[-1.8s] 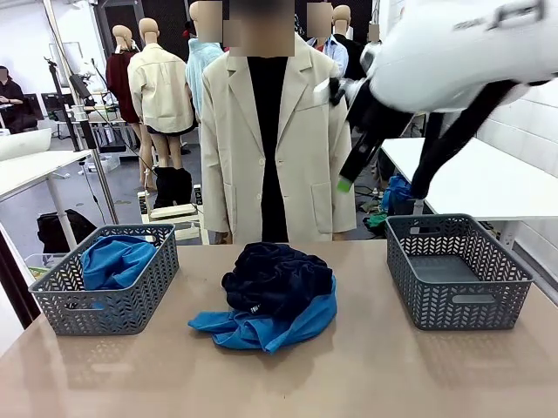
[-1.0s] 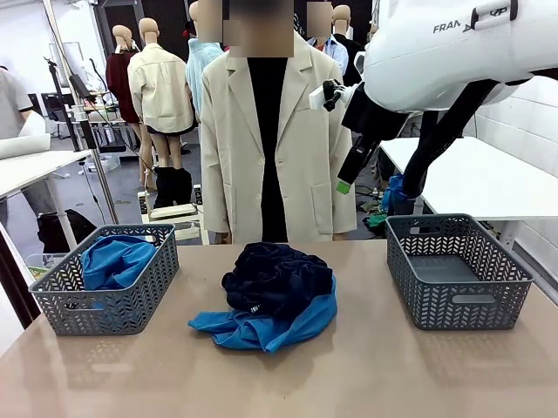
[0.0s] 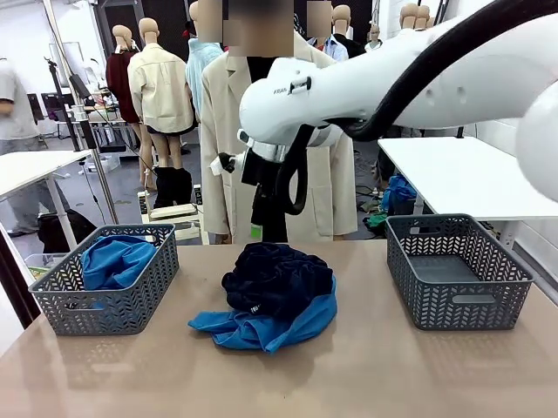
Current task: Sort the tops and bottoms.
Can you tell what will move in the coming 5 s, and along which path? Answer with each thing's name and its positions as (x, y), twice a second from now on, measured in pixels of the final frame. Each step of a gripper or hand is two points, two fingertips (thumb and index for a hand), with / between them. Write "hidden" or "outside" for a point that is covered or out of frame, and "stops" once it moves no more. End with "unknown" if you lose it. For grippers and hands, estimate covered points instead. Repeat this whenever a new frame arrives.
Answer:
navy trousers: (276, 260) (276, 260) (276, 260) (276, 260) (276, 260) (276, 259) (280, 243) (301, 210) (327, 173) (353, 136) (349, 136)
robot's right gripper: (257, 221)/(253, 238) (262, 238)/(261, 254) (259, 242)/(258, 259) (257, 248)/(257, 262) (256, 254)/(256, 259) (256, 254)/(256, 255) (262, 221)/(262, 222) (280, 141)/(280, 143) (316, 41)/(315, 43) outside outside

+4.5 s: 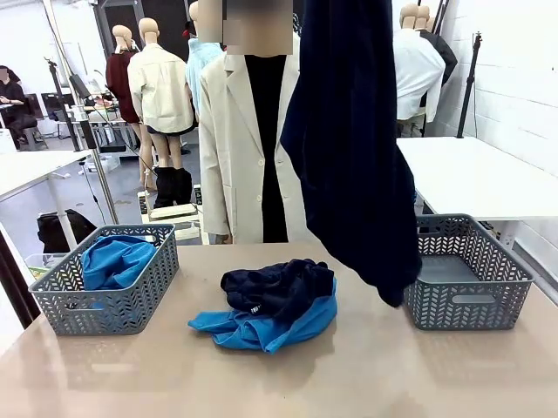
navy trousers: (353, 136) (349, 136) (346, 137) (342, 138) (346, 133) (344, 136) (345, 136) (349, 135) (352, 133) (394, 124) (437, 115)
hand on the left: (229, 246)/(224, 257) (224, 245)/(219, 257) (219, 245)/(215, 256) (214, 245)/(210, 256) (217, 244)/(212, 255) (226, 243)/(221, 254) (228, 243)/(223, 254) (225, 243)/(220, 254) (222, 244)/(217, 255) (227, 243)/(222, 255) (232, 243)/(227, 254)

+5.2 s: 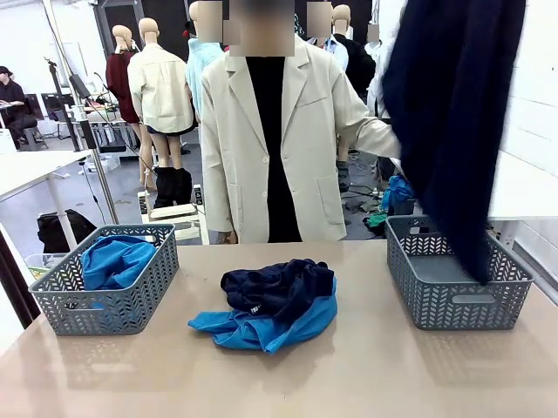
navy trousers: (453, 111) (457, 131) (460, 151) (454, 172) (446, 200) (444, 233) (443, 258) (443, 261) (443, 264) stops
hand on the right: outside outside (419, 162)/(438, 164) (420, 162)/(438, 165) (422, 164)/(438, 166) (421, 165)/(435, 167) (418, 166)/(432, 168) (418, 167)/(432, 168) (418, 167)/(431, 168) (399, 190)/(410, 194) (367, 227)/(376, 238)
robot's right gripper: outside outside (494, 31)/(490, 33) (504, 2)/(500, 3) (471, 102)/(468, 103) (438, 186)/(436, 186) (449, 224)/(444, 224) (472, 188)/(447, 189) (499, 150)/(460, 156) (496, 158)/(458, 163) outside

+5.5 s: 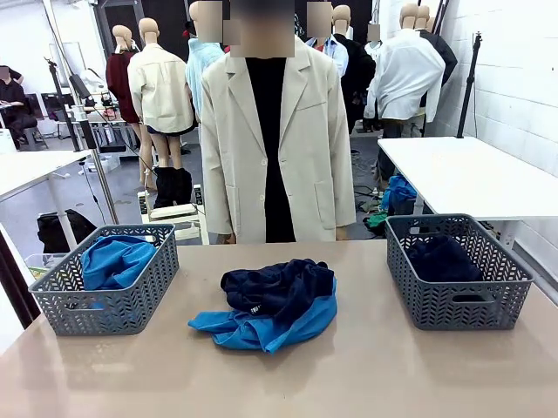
robot's left gripper: outside (71, 115)/(51, 85) (171, 172)/(170, 144) (177, 190)/(177, 161) (244, 251)/(246, 231) (266, 277)/(265, 259) (269, 287)/(268, 268) (266, 294)/(266, 274) (266, 301)/(267, 285) (269, 296)/(269, 290) (269, 290)/(269, 289)

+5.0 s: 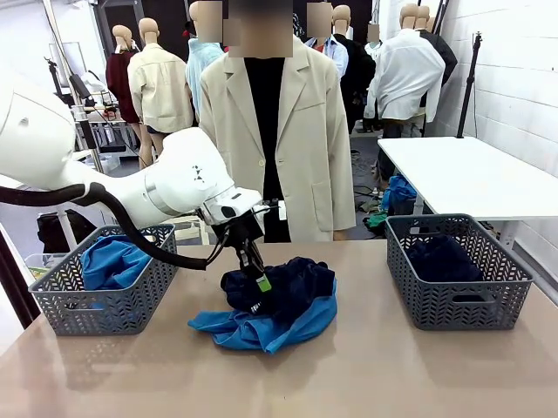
navy short-sleeved top: (279, 286) (276, 275) (238, 220) (240, 174) (241, 127) (247, 120) (254, 123) (245, 123) (272, 132) (292, 112) (396, 109)
hand on the right: (336, 244)/(341, 256) (336, 244)/(341, 256) (337, 244)/(342, 256) (337, 244)/(342, 256) (337, 244)/(343, 256) (367, 217)/(375, 224) (404, 183)/(416, 184) (420, 170)/(435, 167) (421, 171)/(435, 169) (423, 172)/(434, 173) outside
hand on the left: outside (232, 245)/(227, 256) outside outside outside outside (217, 244)/(212, 255) outside (228, 242)/(222, 253) (231, 243)/(226, 254) (233, 243)/(228, 254)
robot's left gripper: (269, 290)/(269, 289) (253, 243)/(253, 242) (235, 132)/(235, 130) outside outside outside outside outside outside outside outside

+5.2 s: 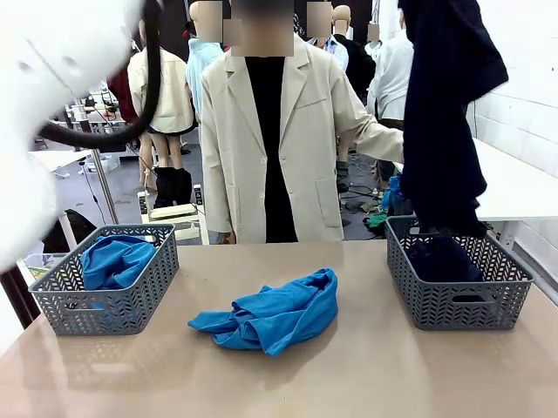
navy short-sleeved top: (446, 110) (420, 119) (428, 120) (449, 139) (461, 194) (466, 228) (465, 238) (460, 248) (460, 253) stops
robot's left gripper: outside outside outside outside (492, 103)/(491, 102) (479, 164)/(478, 163) (485, 170)/(483, 169) (445, 220)/(444, 220) (448, 244)/(444, 244) (453, 234)/(440, 233) (447, 191)/(427, 186)

